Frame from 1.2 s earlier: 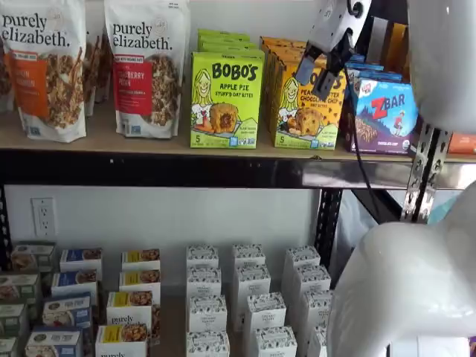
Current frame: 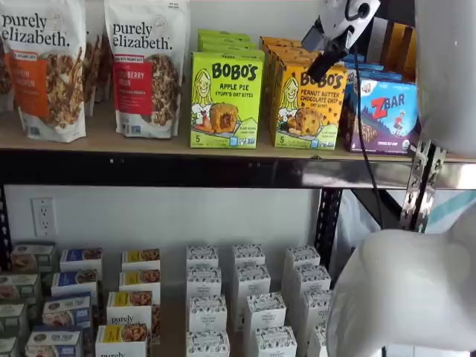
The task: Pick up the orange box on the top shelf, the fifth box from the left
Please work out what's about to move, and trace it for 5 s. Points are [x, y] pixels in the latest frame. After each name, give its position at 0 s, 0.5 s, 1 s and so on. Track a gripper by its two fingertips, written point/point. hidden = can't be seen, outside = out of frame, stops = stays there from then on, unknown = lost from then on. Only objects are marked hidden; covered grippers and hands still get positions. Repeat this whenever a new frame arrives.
white robot gripper with black fingers: [306, 48]/[314, 80] [310, 49]/[316, 83] [313, 60]/[318, 96] [311, 60]/[318, 94] [314, 62]/[325, 92] [313, 63]/[324, 92] [312, 65]/[322, 96] [311, 69]/[320, 100] [311, 71]/[318, 100] [311, 73]/[317, 100] [311, 76]/[317, 100]

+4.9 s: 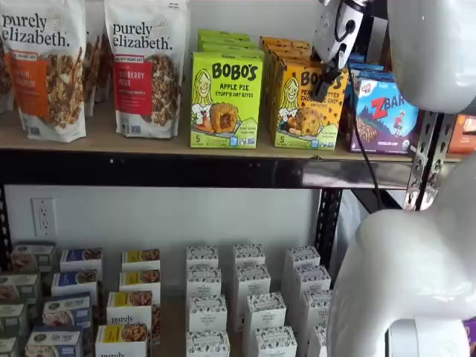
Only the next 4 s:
orange Bobo's peanut butter chocolate chip box: [309, 105] [309, 105] [309, 105] [308, 104] [307, 102] [309, 102] [312, 100] [321, 106] [326, 115]
white robot gripper with black fingers: [311, 75]/[317, 100] [312, 77]/[318, 100] [310, 79]/[316, 99] [309, 80]/[314, 99] [310, 79]/[314, 98] [311, 78]/[316, 97] [315, 75]/[319, 94] [322, 79]/[327, 98] [328, 85]/[334, 105]

